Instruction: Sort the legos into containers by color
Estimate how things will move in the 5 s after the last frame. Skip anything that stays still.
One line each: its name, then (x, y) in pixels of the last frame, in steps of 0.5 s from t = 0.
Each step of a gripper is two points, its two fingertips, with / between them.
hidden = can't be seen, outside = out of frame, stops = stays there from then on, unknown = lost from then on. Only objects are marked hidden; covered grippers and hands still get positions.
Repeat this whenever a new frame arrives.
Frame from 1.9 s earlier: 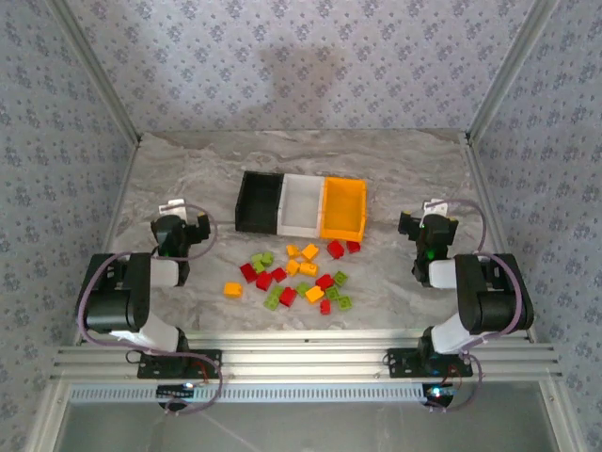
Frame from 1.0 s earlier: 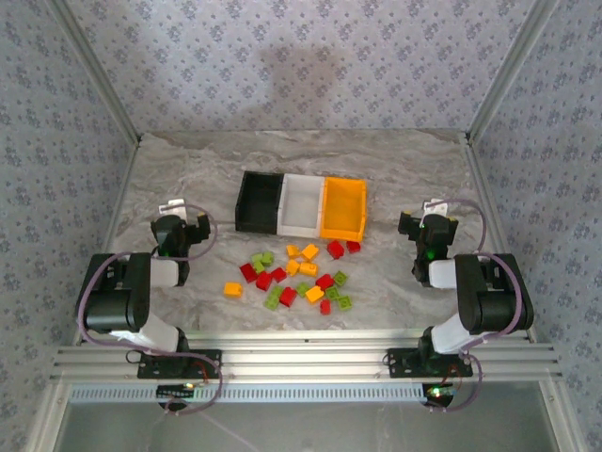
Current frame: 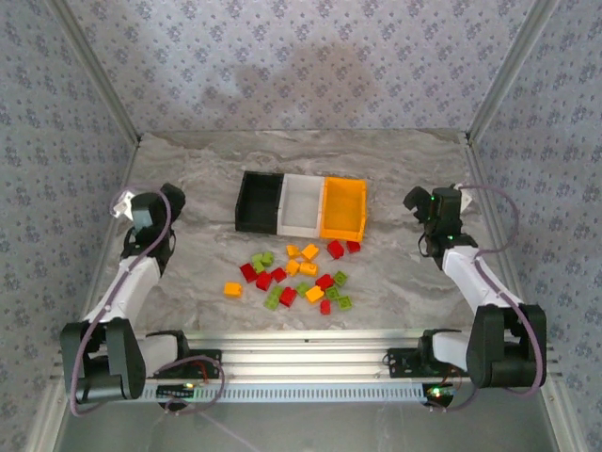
red lego brick: (335, 250) (335, 250) (335, 250) (335, 250) (335, 250) hidden hidden hidden (338, 212) stops
robot's left gripper: (152, 218)/(169, 191) (202, 230)/(223, 209) (214, 265)/(237, 247) (213, 268)/(236, 250) (213, 269)/(236, 251) (213, 270)/(237, 252) (213, 270)/(237, 252) (213, 274)/(237, 256) (216, 277)/(240, 259) stops
robot's right gripper: (417, 195)/(441, 217) (359, 241)/(382, 248) (336, 254)/(358, 258) (328, 248)/(348, 251) (327, 243)/(346, 246) (328, 249)/(344, 250) (329, 241)/(339, 242) (332, 206)/(348, 208) (345, 206)/(365, 210) (368, 232)/(374, 234) (366, 226)/(369, 227)

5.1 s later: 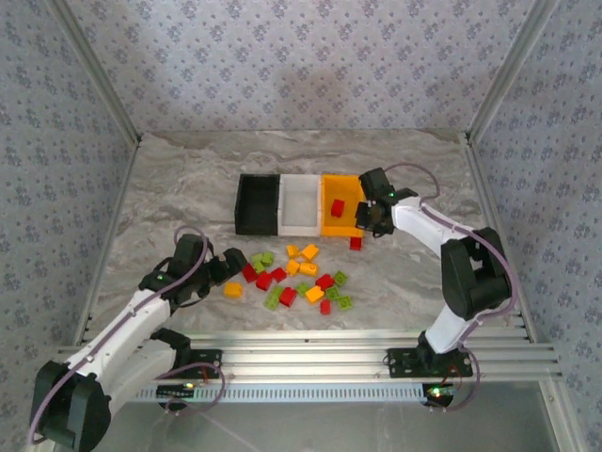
red lego brick: (356, 244) (356, 244) (355, 246) hidden hidden hidden hidden hidden hidden (348, 213) (348, 213)
robot's left gripper: (217, 279)/(241, 261) (217, 279)/(241, 261) (216, 278)/(241, 260) (215, 279)/(240, 261) (207, 282)/(233, 263) (214, 286)/(241, 274) (216, 295)/(240, 289) (223, 290)/(237, 287) (236, 248)/(249, 245) (245, 208)/(263, 204) (242, 207)/(274, 201)
robot's right gripper: (366, 223)/(369, 224) (352, 230)/(372, 234) (348, 244)/(364, 246) (347, 232)/(356, 233) (329, 196)/(347, 200) (334, 202)/(354, 207) (339, 219)/(359, 224) (342, 219)/(362, 225) (346, 221)/(366, 227) (354, 226)/(375, 233) (339, 241)/(361, 246)

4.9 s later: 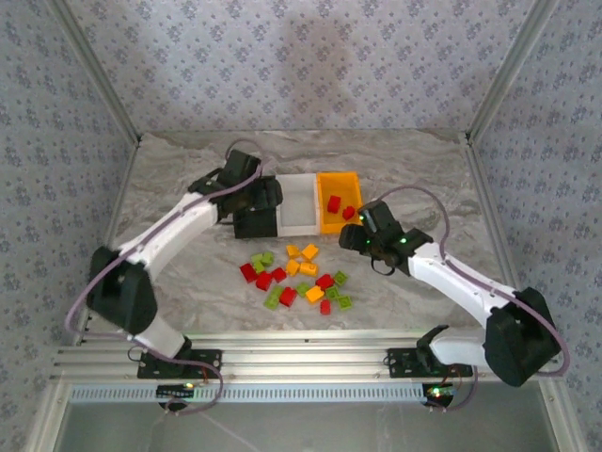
yellow lego brick: (309, 251) (309, 251) (309, 251) hidden hidden hidden hidden (255, 211) stops
robot's left gripper: (242, 201)/(274, 194) (215, 265)/(246, 255) (207, 271)/(237, 259) (206, 272)/(236, 260) (202, 278)/(233, 265) (209, 280)/(237, 269) (230, 277)/(255, 268) (229, 278)/(249, 271) (212, 284)/(231, 277) (229, 279)/(252, 273) (234, 275)/(244, 274)
robot's right gripper: (346, 237)/(367, 242) (312, 246)/(332, 252) (307, 248)/(323, 255) (306, 240)/(315, 242) (247, 210)/(257, 209) (251, 203)/(271, 200) (302, 234)/(322, 235) (315, 230)/(335, 232) (320, 231)/(340, 234) (323, 231)/(343, 234) (330, 232)/(349, 236)

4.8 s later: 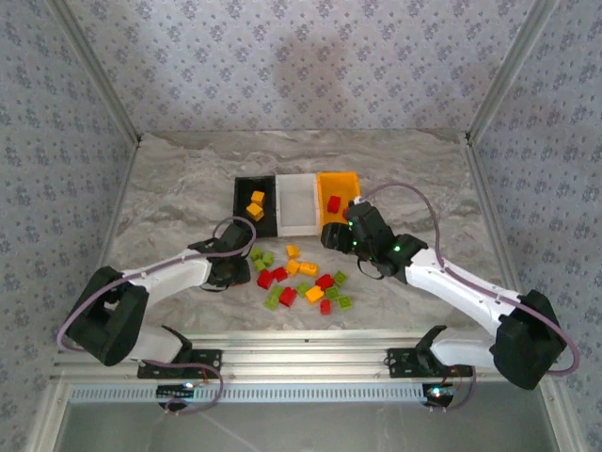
red lego brick: (241, 276) hidden hidden (346, 195) (346, 195) (346, 195) (346, 195) (346, 195) (346, 195) hidden hidden
yellow lego brick: (293, 250) (293, 250) (293, 250) (293, 250) (293, 250) hidden hidden hidden hidden hidden (254, 224)
robot's left gripper: (231, 277)/(243, 275) (268, 238)/(278, 237) (337, 192)/(347, 192) (333, 187)/(359, 187) (273, 222)/(304, 221) (213, 273)/(246, 265) (211, 278)/(243, 268) (210, 280)/(241, 270) (208, 283)/(239, 271) (213, 287)/(243, 276) (231, 294)/(263, 292)
robot's right gripper: (327, 232)/(346, 236) (347, 239)/(367, 245) (364, 249)/(384, 257) (359, 252)/(379, 260) (322, 259)/(342, 260) (286, 251)/(307, 249) (287, 250)/(304, 248) (292, 251)/(301, 249) (270, 226)/(279, 224) (236, 200)/(254, 197) (264, 193)/(285, 192)

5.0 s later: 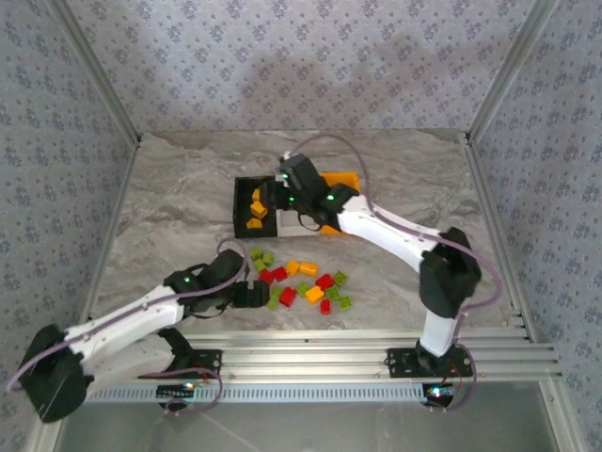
long green lego brick: (274, 298) hidden hidden hidden (277, 252) hidden hidden (303, 216) stops
robot's left gripper: (232, 294)/(263, 293) (260, 299)/(281, 307) (263, 300)/(275, 304) (257, 306)/(266, 309) (277, 238)/(286, 240) (293, 212)/(314, 215) (283, 220)/(316, 226) (244, 263)/(276, 265) (237, 266)/(270, 266) (234, 268)/(267, 268) (223, 276)/(256, 273)
robot's right gripper: (265, 193)/(286, 192) (300, 207)/(321, 210) (304, 204)/(325, 207) (311, 207)/(331, 211) (329, 218)/(348, 224) (341, 237)/(361, 244) (339, 261)/(359, 266) (336, 300)/(357, 299) (339, 303)/(354, 301) (342, 293)/(352, 292) (298, 213)/(308, 212)

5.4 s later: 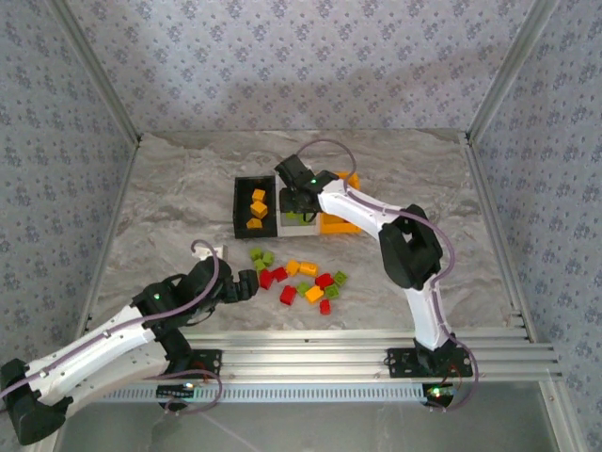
red lego brick: (265, 280) (265, 280) hidden hidden hidden hidden hidden (344, 204) stops
robot's left gripper: (219, 281)/(252, 277) (230, 284)/(260, 281) (248, 284)/(274, 288) (258, 279)/(273, 284) (264, 278)/(274, 282) (320, 212)/(330, 214) (335, 193)/(352, 196) (316, 203)/(348, 208) (252, 268)/(284, 268) (235, 271)/(267, 267) (231, 271)/(264, 266)
robot's right gripper: (288, 203)/(306, 203) (301, 208)/(321, 209) (319, 229)/(339, 231) (324, 226)/(344, 229) (332, 231)/(353, 235) (353, 249)/(374, 254) (356, 253)/(377, 259) (336, 269)/(357, 272) (319, 304)/(338, 300) (320, 304)/(327, 302) (336, 266)/(342, 266)

